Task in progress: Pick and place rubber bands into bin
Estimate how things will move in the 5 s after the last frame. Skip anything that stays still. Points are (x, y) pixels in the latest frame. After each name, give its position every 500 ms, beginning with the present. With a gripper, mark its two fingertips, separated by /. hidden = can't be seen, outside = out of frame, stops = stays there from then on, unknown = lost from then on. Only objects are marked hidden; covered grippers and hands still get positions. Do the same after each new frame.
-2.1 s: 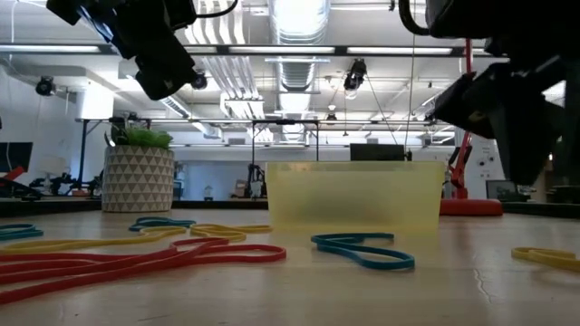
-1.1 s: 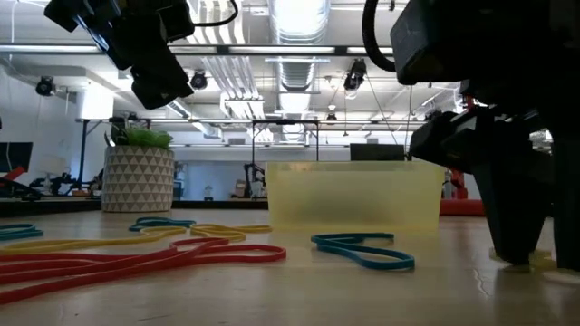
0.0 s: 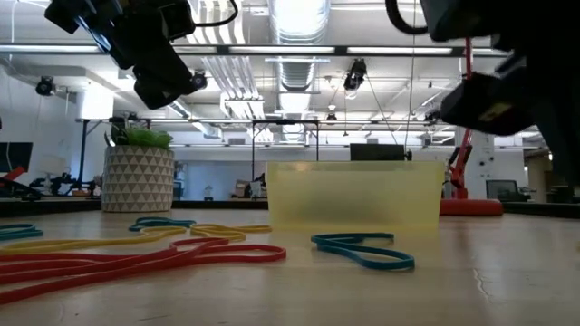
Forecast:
yellow rubber band: hidden (536, 122) (421, 43) (360, 60) (347, 132) hidden hidden hidden hidden hidden hidden
robot's left gripper: (193, 89)/(190, 79) (195, 87)/(192, 77) (198, 83)/(195, 73) (210, 67)/(206, 56) (216, 66)/(213, 55) (216, 71)/(214, 60) (204, 102)/(202, 93) (172, 175)/(173, 170) (175, 166)/(178, 161) (169, 175)/(165, 168) (158, 212)/(151, 213)
robot's right gripper: outside (496, 25)/(496, 25) outside (356, 27)/(356, 27) (340, 91)/(340, 91) (347, 117)/(347, 117) (347, 98)/(347, 105) (408, 45)/(404, 60) (457, 21)/(451, 38) (495, 56)/(485, 70) (499, 68)/(488, 81)

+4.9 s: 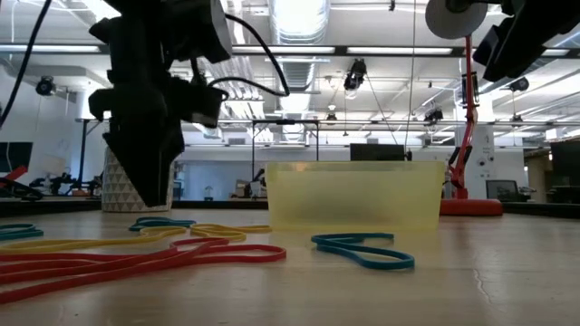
blue rubber band: (162, 224) (162, 224) (169, 221) (188, 216) (217, 145) (295, 99) hidden hidden hidden hidden hidden
robot's left gripper: (160, 205)/(154, 204) (157, 229)/(149, 232) (159, 229)/(156, 230) (185, 207)/(185, 207) (233, 120)/(233, 119) (290, 79)/(290, 79) (316, 126)/(316, 126) (316, 129)/(319, 125) (241, 113)/(239, 103) (102, 143)/(97, 133) (32, 210)/(25, 206)
robot's right gripper: (499, 68)/(489, 81) (496, 64)/(486, 77) (495, 62)/(485, 76) (492, 57)/(483, 72) (488, 52)/(479, 67) (484, 46)/(475, 63) (476, 46)/(470, 59) (473, 46)/(468, 57) (471, 47)/(465, 58) (469, 47)/(464, 54) (467, 42)/(462, 51)

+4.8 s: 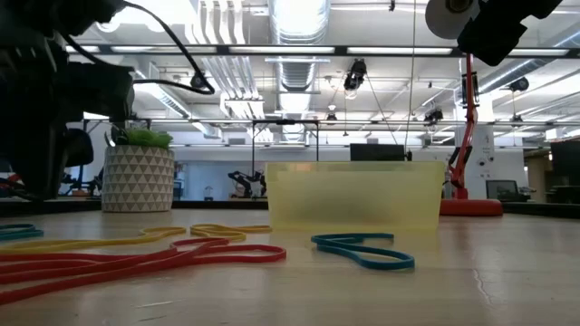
blue rubber band: (14, 232) (14, 232) (16, 233) (17, 234) (18, 230) (84, 195) (221, 122) (289, 111) (328, 140) hidden hidden
robot's left gripper: (47, 198)/(41, 191) (19, 215)/(10, 212) (21, 233)/(11, 230) (13, 255)/(7, 255) (27, 235)/(26, 234) (103, 153)/(102, 153) (239, 62)/(239, 62) (291, 61)/(291, 60) (340, 111)/(340, 111) (337, 130)/(337, 129) (330, 112)/(332, 108)
robot's right gripper: (467, 43)/(462, 51) (464, 42)/(460, 50) (459, 47)/(455, 55) (461, 56)/(457, 63) (457, 57)/(454, 64) (454, 57)/(451, 64) (444, 54)/(442, 60) (442, 53)/(440, 59) stops

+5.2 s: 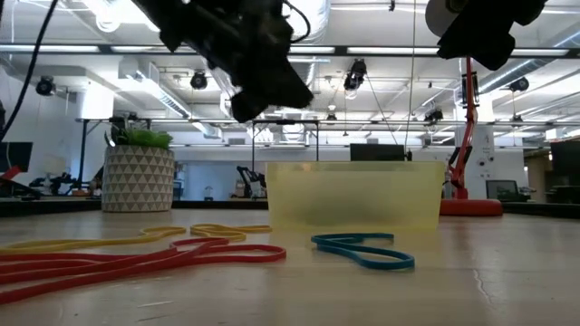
robot's left gripper: (307, 103)/(309, 98) (175, 47)/(175, 36) outside outside outside outside outside outside outside outside outside
robot's right gripper: (440, 49)/(439, 56) (450, 57)/(447, 64) (452, 58)/(448, 65) (452, 58)/(448, 65) (452, 58)/(448, 65) (452, 58)/(448, 65) (453, 62)/(449, 69) stops

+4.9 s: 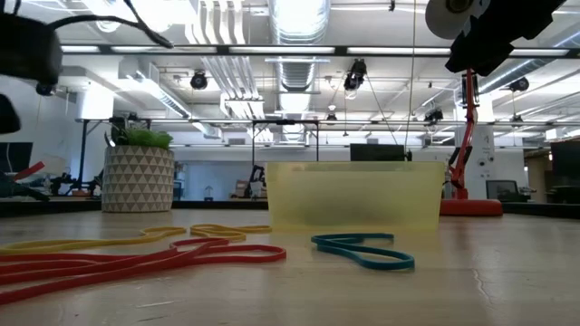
blue rubber band: (9, 188) (124, 128) (214, 101) (287, 98) (312, 121) (314, 123) hidden hidden hidden hidden hidden
robot's left gripper: outside (117, 127)/(117, 127) (235, 63)/(235, 63) (290, 75)/(290, 75) (312, 99)/(312, 99) (314, 102)/(314, 102) (318, 104)/(318, 103) (316, 106)/(321, 100) (320, 84)/(325, 77) (325, 81)/(329, 70) (311, 3)/outside
robot's right gripper: (453, 64)/(448, 70) (453, 64)/(448, 70) (452, 63)/(448, 69) (452, 63)/(448, 69) (452, 63)/(448, 69) (453, 64)/(449, 70) (440, 66)/(440, 72) (433, 66)/(434, 73) (418, 54)/(420, 61) (401, 54)/(404, 61) (390, 73)/(392, 80)

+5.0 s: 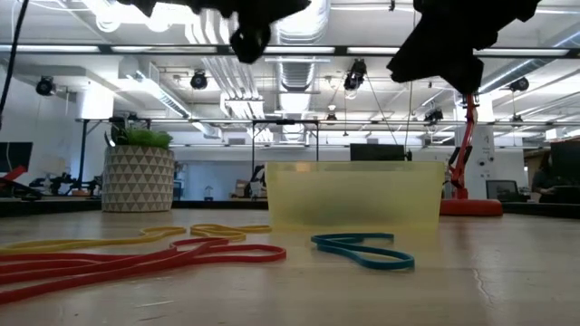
robot's left gripper: (311, 3)/outside (202, 15)/outside (111, 77)/(100, 54) (79, 153)/(63, 140) (182, 186)/(175, 186) (207, 209)/(203, 210) (223, 202)/(219, 202) (221, 207)/(216, 208) (222, 213)/(217, 215) (221, 237)/(216, 238) (204, 246)/(204, 246)
robot's right gripper: (390, 73)/(392, 80) (368, 29)/(368, 38) outside (396, 31)/(391, 45) (394, 46)/(389, 59) (391, 43)/(387, 55) (390, 43)/(386, 56) (387, 45)/(384, 57) (385, 47)/(382, 59) (388, 51)/(385, 63) (389, 53)/(387, 65)

